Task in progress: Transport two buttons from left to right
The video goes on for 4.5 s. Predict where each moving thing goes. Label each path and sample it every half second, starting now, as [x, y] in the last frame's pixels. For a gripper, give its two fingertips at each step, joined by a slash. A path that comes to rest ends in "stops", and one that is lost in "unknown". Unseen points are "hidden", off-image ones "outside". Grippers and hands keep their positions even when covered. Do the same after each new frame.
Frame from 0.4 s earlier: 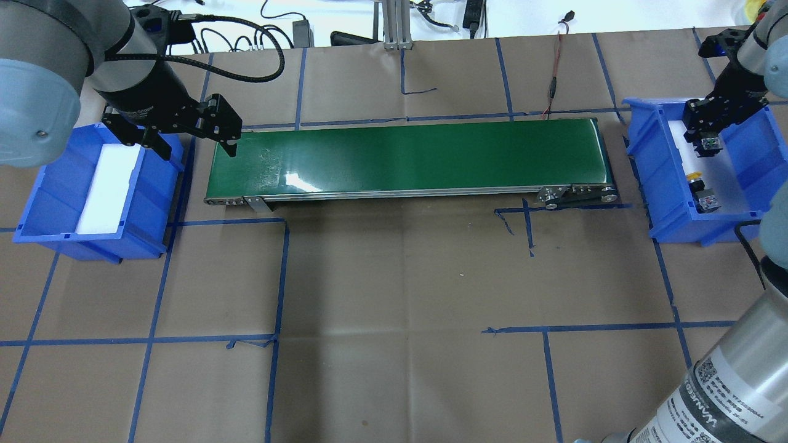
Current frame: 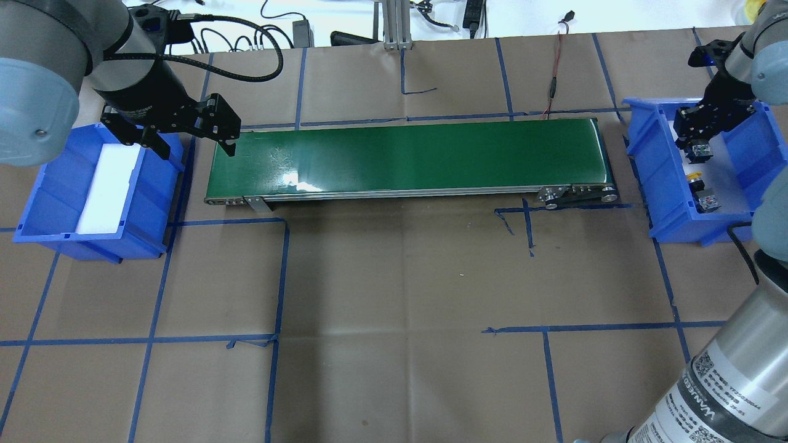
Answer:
robot's right gripper: [684, 142]/[703, 140] [675, 138]/[710, 135] [687, 115]/[733, 110] [688, 76]/[745, 73] [613, 91]/[680, 91] [553, 141]/[621, 142] [531, 143]/[599, 141] stops

